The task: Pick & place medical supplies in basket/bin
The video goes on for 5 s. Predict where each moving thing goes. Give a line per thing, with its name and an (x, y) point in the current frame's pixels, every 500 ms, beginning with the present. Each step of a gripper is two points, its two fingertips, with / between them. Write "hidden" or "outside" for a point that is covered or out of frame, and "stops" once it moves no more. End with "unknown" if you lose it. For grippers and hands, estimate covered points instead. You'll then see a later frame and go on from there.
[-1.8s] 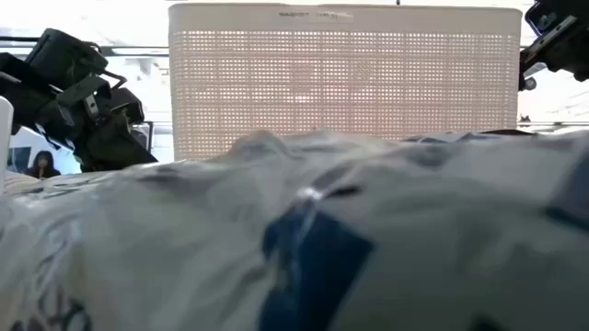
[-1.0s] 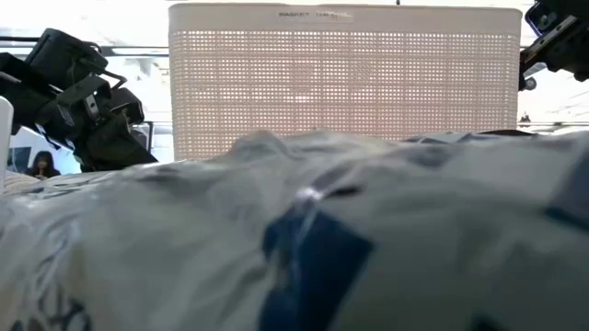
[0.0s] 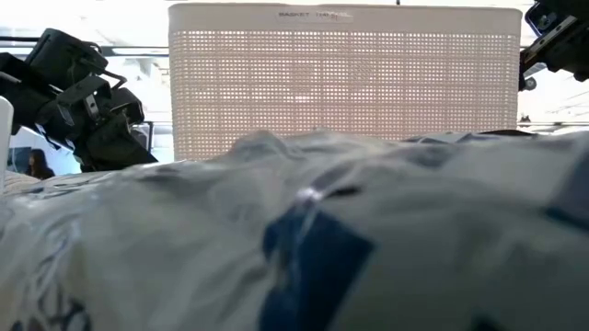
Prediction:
left gripper: (166, 175)/(152, 178) (166, 175)/(152, 178) (166, 174)/(152, 178) (166, 173)/(152, 178) (162, 163)/(152, 172) (159, 148)/(154, 162) (157, 134)/(156, 153) (80, 122)/(97, 114) (53, 113)/(83, 100) (2, 103)/(0, 96) (7, 98)/(0, 97)

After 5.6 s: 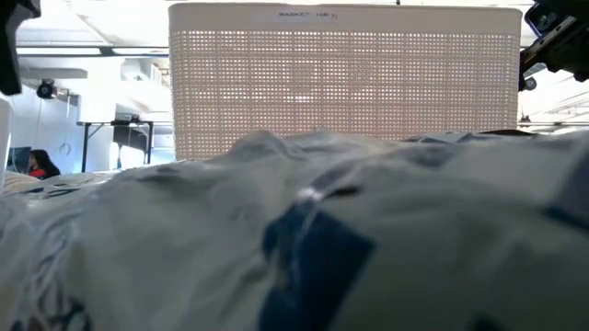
left gripper: (13, 93)/(0, 99) (2, 127)/(0, 131) (0, 170)/(0, 175) (0, 155)/(0, 159) outside outside outside outside outside outside outside
right gripper: (480, 92)/(492, 103) (480, 92)/(492, 103) (480, 92)/(492, 103) (480, 92)/(492, 103) (480, 92)/(492, 103) (480, 92)/(492, 103) (480, 92)/(492, 103) (480, 92)/(492, 103) (468, 70)/(474, 90) (465, 48)/(467, 72) outside

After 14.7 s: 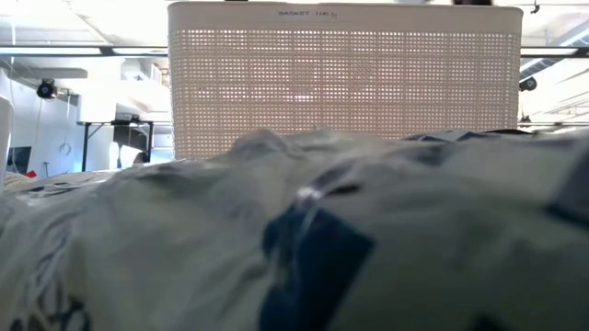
beige bandage roll: (13, 186) (13, 186) (13, 186) (13, 186) (19, 151) (27, 107) (35, 64) hidden hidden hidden hidden
right gripper: outside (391, 46)/(414, 48) (388, 39)/(416, 42) (396, 30)/(424, 32) (398, 28)/(425, 29) (398, 28)/(425, 29) (398, 28)/(425, 29) (398, 28)/(425, 29) (398, 28)/(425, 29) (399, 27)/(426, 29) outside

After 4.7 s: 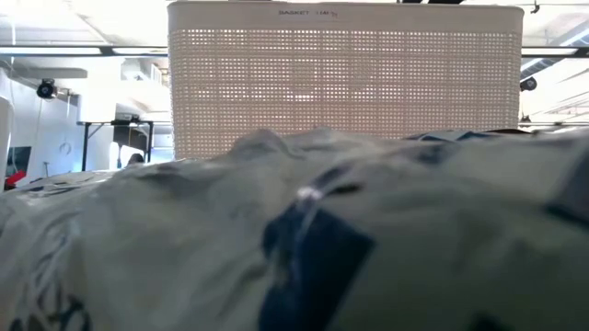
white perforated plastic basket: (345, 88) (345, 88) (345, 88) (345, 88) (345, 88) (345, 88) (345, 88) (345, 88) (350, 89) (361, 90) (374, 91)
left gripper: outside outside outside outside outside outside (112, 127)/(90, 178) (149, 173)/(103, 194) (192, 173)/(132, 195) (192, 178)/(142, 196) (182, 186)/(147, 198)

